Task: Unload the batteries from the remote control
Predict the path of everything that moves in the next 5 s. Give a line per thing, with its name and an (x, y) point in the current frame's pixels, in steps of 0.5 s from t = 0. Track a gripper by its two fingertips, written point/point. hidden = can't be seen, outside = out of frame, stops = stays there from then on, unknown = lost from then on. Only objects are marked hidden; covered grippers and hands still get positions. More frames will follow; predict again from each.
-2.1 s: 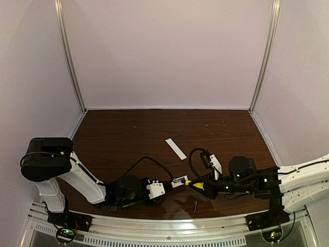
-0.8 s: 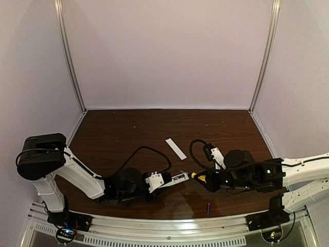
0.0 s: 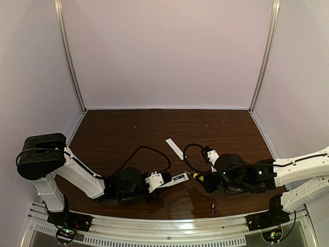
white remote control: (169, 182) (168, 182) (168, 182) (167, 182) (166, 182) (165, 184) (164, 185) (164, 184) (165, 181) (164, 176) (162, 172)
yellow-handled screwdriver: (197, 177) (196, 178) (196, 179) (195, 179) (194, 180) (192, 181) (191, 183) (191, 182) (193, 178) (193, 177) (193, 175)
purple battery: (178, 177) (178, 177) (178, 177) (177, 177) (177, 178) (175, 179) (174, 181) (174, 180) (175, 176) (173, 171) (172, 166)
left gripper: (161, 181)/(163, 188) (161, 181)/(163, 188) (160, 180)/(163, 188) (160, 180)/(163, 188) (159, 181)/(162, 189) (158, 182)/(161, 190) (157, 184)/(160, 191) (157, 183)/(160, 191) (158, 180)/(160, 188) (156, 176)/(160, 183) (155, 172)/(159, 180)
right gripper: (195, 179)/(200, 174) (195, 180)/(199, 176) (195, 181)/(199, 177) (194, 182)/(199, 177) (193, 182)/(197, 178) (191, 184)/(196, 180) (190, 185)/(195, 181) (190, 185)/(195, 180) (191, 180)/(195, 176) (190, 178)/(194, 174) (190, 176)/(193, 172)

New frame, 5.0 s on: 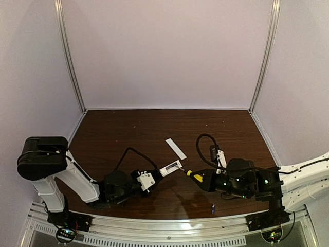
yellow-handled screwdriver: (193, 175) (194, 174) (193, 174) (191, 175) (190, 174) (189, 174) (188, 174) (183, 175) (179, 176) (182, 174) (183, 174)
right gripper: (190, 177)/(193, 172) (191, 175)/(194, 171) (190, 175)/(194, 171) (188, 176)/(192, 172) (188, 175)/(191, 171) (186, 175)/(190, 171) (185, 176)/(189, 172) (180, 177)/(184, 173) (176, 178)/(181, 174) (180, 177)/(184, 172) (180, 175)/(184, 171)

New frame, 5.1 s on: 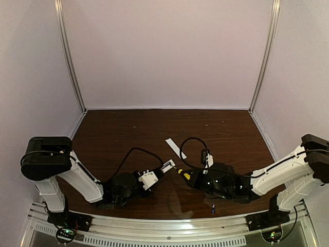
white remote control: (160, 172) (159, 172) (158, 173) (159, 173) (158, 167) (153, 158) (146, 155) (144, 155) stops
yellow-handled screwdriver: (182, 173) (177, 173) (176, 174) (177, 174) (179, 171) (193, 164) (205, 162) (211, 161) (209, 164) (206, 165) (206, 166)
purple battery: (166, 166) (165, 167) (163, 168) (164, 168) (201, 191) (211, 197) (215, 199) stops
left gripper: (154, 172)/(159, 178) (153, 172)/(158, 179) (153, 173)/(157, 180) (153, 173)/(158, 179) (152, 168)/(157, 174) (146, 161)/(152, 166) (139, 159)/(145, 163) (137, 159)/(144, 163) stops
right gripper: (180, 174)/(184, 170) (175, 175)/(179, 171) (174, 176)/(178, 171) (174, 175)/(178, 171) (177, 173)/(181, 168) (190, 165)/(195, 161) (203, 164)/(208, 161) (209, 163)/(215, 161) (207, 165)/(212, 163) (203, 165)/(209, 164) (202, 165)/(209, 164)

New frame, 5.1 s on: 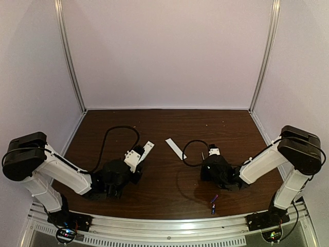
white remote control: (142, 156) (142, 157) (143, 158) (145, 163) (150, 166) stops
left gripper: (135, 160)/(142, 164) (135, 161)/(142, 165) (137, 162)/(144, 165) (140, 166)/(148, 168) (145, 169)/(154, 171) (146, 170)/(155, 171) (145, 170)/(158, 172) (139, 168)/(158, 170) (118, 153)/(138, 154) (93, 138)/(113, 137) (82, 132)/(101, 131)
right gripper: (202, 165)/(209, 164) (201, 164)/(211, 163) (200, 161)/(214, 160) (199, 160)/(215, 158) (199, 161)/(215, 159) (199, 162)/(215, 161) (200, 162)/(216, 161) (200, 161)/(216, 159) (198, 158)/(214, 155) (205, 145)/(222, 144) (211, 128)/(229, 128)

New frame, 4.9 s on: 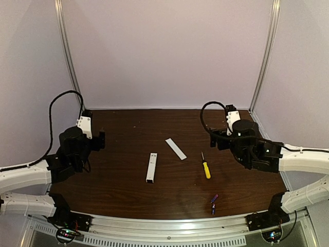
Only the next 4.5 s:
left gripper: (83, 131)/(103, 130) (76, 136)/(93, 136) (70, 136)/(87, 136) (71, 136)/(88, 135) stops
right gripper: (210, 129)/(228, 129) (216, 124)/(234, 124) (222, 128)/(239, 129) (222, 132)/(240, 133) (227, 131)/(245, 133) (237, 131)/(254, 133) (246, 130)/(263, 133) (243, 132)/(260, 134) stops

